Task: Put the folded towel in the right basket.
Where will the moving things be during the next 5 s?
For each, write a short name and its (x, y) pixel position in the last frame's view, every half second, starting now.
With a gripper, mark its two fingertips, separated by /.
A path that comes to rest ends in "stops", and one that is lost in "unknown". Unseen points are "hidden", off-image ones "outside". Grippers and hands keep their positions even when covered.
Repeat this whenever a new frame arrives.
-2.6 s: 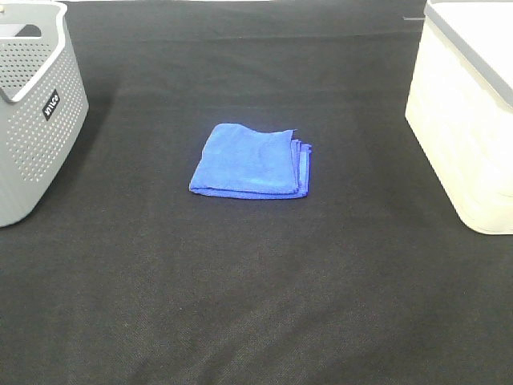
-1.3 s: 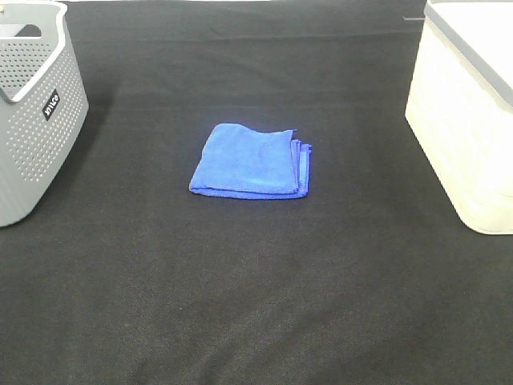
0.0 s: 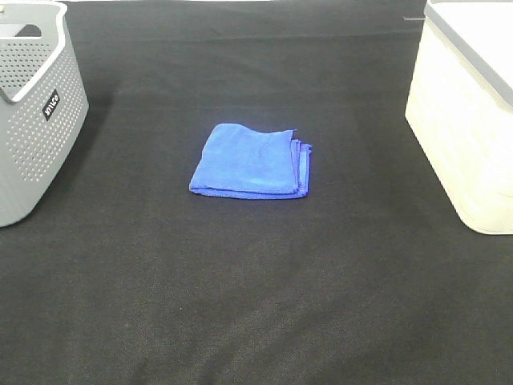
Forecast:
folded blue towel: (251, 163) (251, 163) (251, 163) (251, 163) (251, 163) (251, 163) (251, 163) (250, 163) (246, 163) (235, 159) (268, 70)
black robot gripper: outside outside outside outside outside (292, 74)/(358, 96) (275, 128)/(328, 148) (274, 144)/(324, 165) (247, 146)/(292, 164) (241, 164)/(256, 163) (269, 60)/(281, 62)

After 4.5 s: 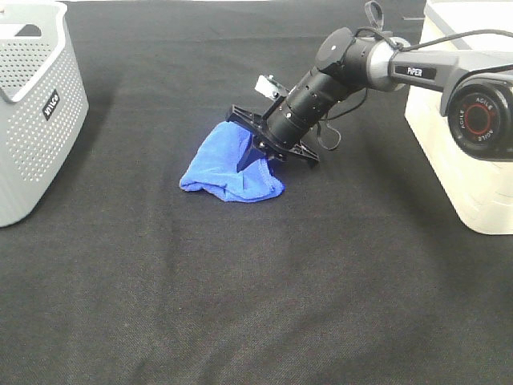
folded blue towel: (233, 164) (266, 76) hidden (511, 71) (511, 81) hidden hidden hidden hidden hidden hidden
black robot gripper: (239, 171)/(255, 169) (268, 67)/(279, 68) outside outside outside outside outside outside outside outside outside

